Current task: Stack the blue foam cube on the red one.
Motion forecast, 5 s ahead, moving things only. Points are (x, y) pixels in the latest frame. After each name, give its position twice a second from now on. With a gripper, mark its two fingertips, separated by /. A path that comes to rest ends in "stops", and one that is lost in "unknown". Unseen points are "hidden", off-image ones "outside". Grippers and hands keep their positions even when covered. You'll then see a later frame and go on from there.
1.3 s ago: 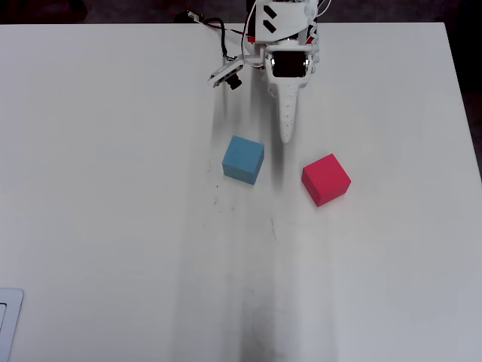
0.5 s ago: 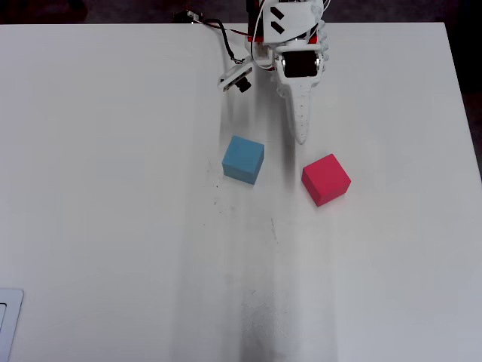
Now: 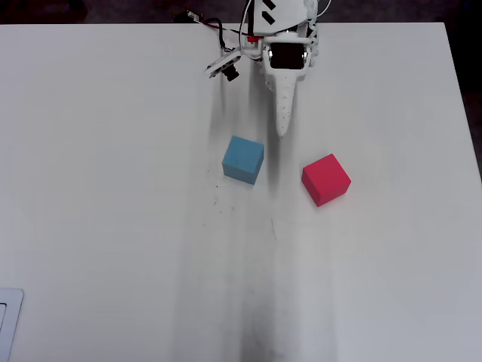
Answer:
blue foam cube: (243, 160) (243, 160) (243, 160) (243, 160) (243, 160) (243, 159) (242, 158) (258, 152) (306, 148) (333, 153) (335, 163)
white robot gripper: (281, 137)/(281, 133) (260, 145)/(265, 133) (239, 154)/(248, 134) (218, 162)/(232, 135) (227, 171)/(239, 145) (233, 175)/(243, 151) (232, 171)/(242, 148) (250, 164)/(258, 141) (304, 162)/(303, 137) (333, 169)/(328, 143) (336, 180)/(331, 154)

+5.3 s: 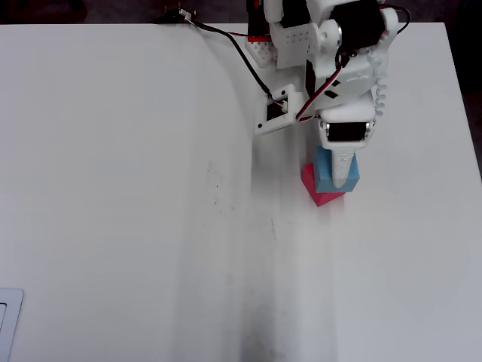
white robot gripper: (338, 187)/(333, 160) (335, 170)/(329, 145) (333, 153)/(326, 130) (329, 136)/(322, 117) (321, 127)/(318, 118) (317, 131)/(314, 124) (313, 135)/(311, 131) (310, 142)/(308, 138) stops

